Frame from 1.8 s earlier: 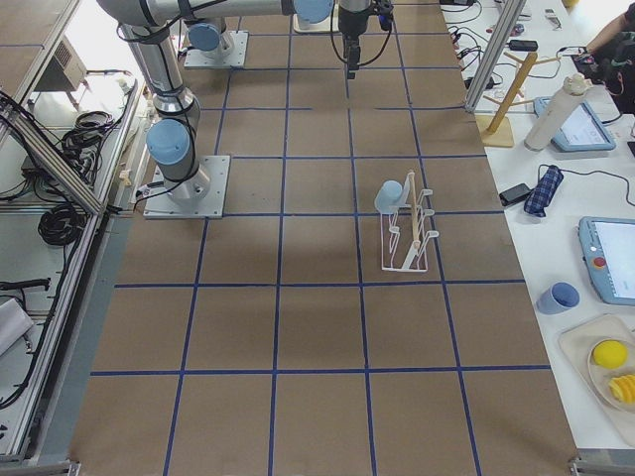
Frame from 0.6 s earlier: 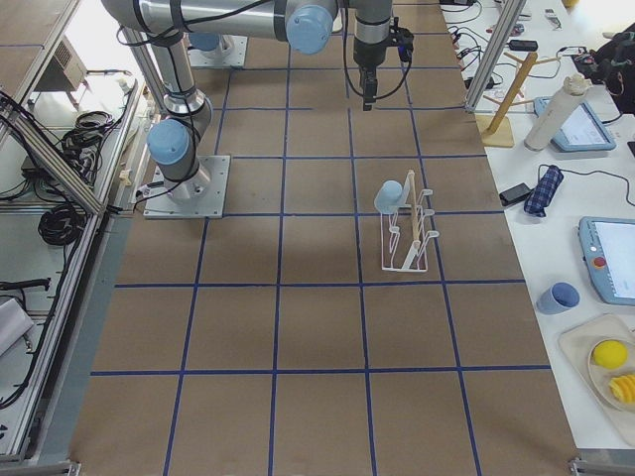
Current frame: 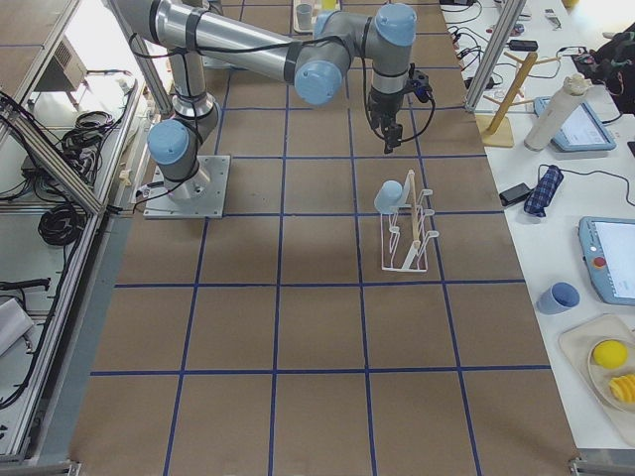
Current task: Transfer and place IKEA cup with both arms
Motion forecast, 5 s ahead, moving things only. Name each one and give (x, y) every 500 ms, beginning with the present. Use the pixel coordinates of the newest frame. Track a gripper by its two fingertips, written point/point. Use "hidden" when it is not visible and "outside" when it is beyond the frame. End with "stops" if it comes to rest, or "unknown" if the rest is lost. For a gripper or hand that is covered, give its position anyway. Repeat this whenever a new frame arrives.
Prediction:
light blue cup: (388, 196) (388, 196) (388, 196) (388, 196) (388, 196) (388, 196) (379, 176) (370, 156) (365, 146) hidden hidden
robot's right gripper: (376, 129)/(388, 152) (378, 162)/(393, 185) (383, 176)/(397, 199) (385, 181)/(398, 203) (385, 184)/(399, 207) (388, 188)/(398, 204) (389, 179)/(399, 195) (375, 148)/(386, 165) (356, 118)/(363, 139) (347, 78)/(346, 101) (341, 42)/(333, 64)

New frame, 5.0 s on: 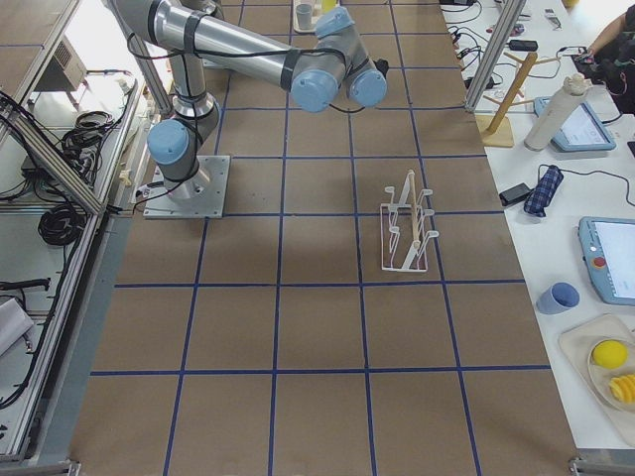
robot's left gripper: outside outside outside outside outside outside outside outside outside outside (330, 3)/(331, 3)
robot's right gripper: (341, 41)/(333, 63) (336, 13)/(325, 34) outside/(325, 13) outside/(324, 2) outside outside outside outside/(316, 1) outside/(326, 7) (333, 4)/(324, 36) (324, 50)/(322, 80)

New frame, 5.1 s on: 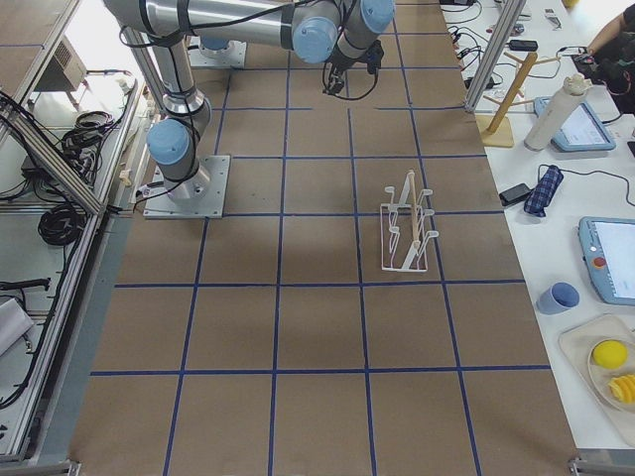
robot's left gripper: (329, 5)/(329, 5) outside outside (333, 6)/(333, 7) (331, 13)/(331, 13) (329, 16)/(329, 16) (330, 15)/(329, 18) outside outside outside outside
robot's right gripper: (325, 61)/(325, 90) (337, 73)/(339, 95) (352, 70)/(352, 89) (357, 64)/(359, 83) stops

